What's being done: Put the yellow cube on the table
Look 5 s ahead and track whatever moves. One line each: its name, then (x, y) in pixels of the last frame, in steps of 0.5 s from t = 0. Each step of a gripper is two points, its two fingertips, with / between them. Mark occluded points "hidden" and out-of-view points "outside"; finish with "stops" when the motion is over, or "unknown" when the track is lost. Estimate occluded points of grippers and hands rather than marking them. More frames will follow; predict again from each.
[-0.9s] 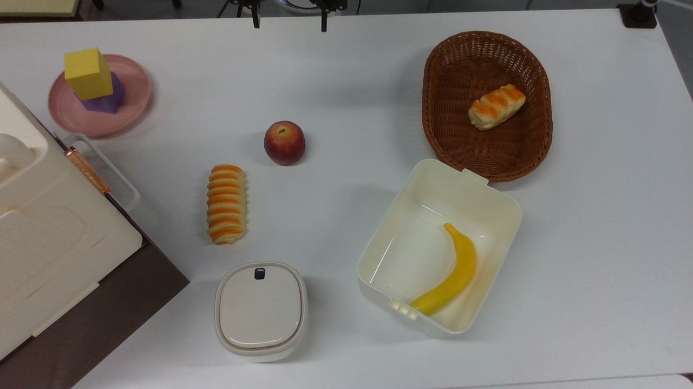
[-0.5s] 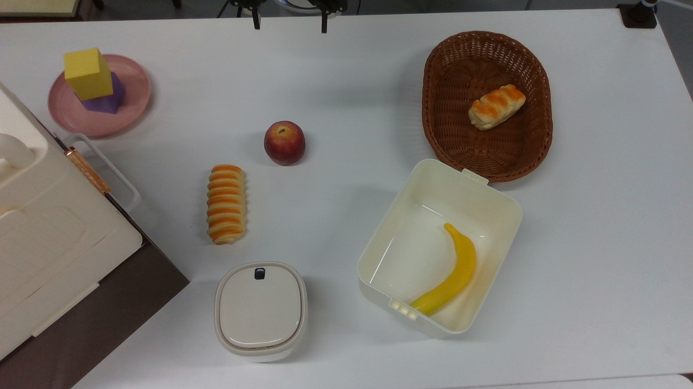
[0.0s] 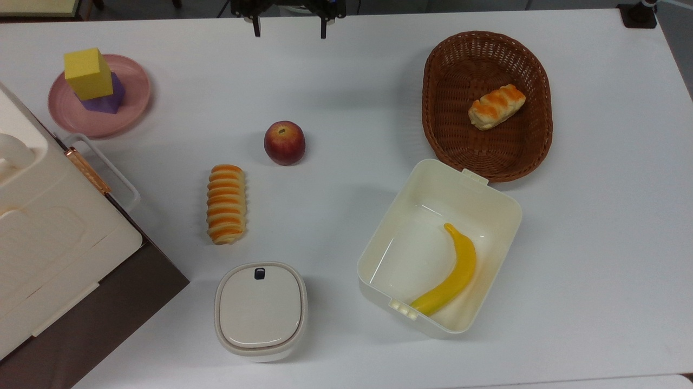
yellow cube: (89, 73) (89, 73) (89, 73) (89, 73) (89, 73) (89, 73) (89, 73) (88, 73) (85, 73) (178, 107) (356, 114)
gripper: (260, 32)/(319, 34) (256, 70)/(312, 72) (228, 102)/(281, 105) (197, 148)/(248, 149) (165, 141)/(217, 145) (57, 61)/(113, 60) (51, 55)/(99, 42) (62, 67)/(105, 56) (64, 63)/(92, 56) (157, 99)/(191, 92) (336, 104)/(369, 94)

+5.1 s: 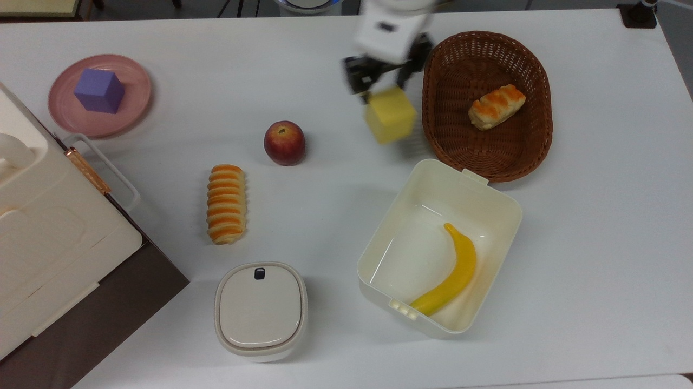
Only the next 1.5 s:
yellow cube: (390, 116) (367, 149) stops
gripper: (366, 99)/(399, 88) (436, 84)/(470, 68) (386, 100)/(432, 87) (265, 73)/(322, 76)

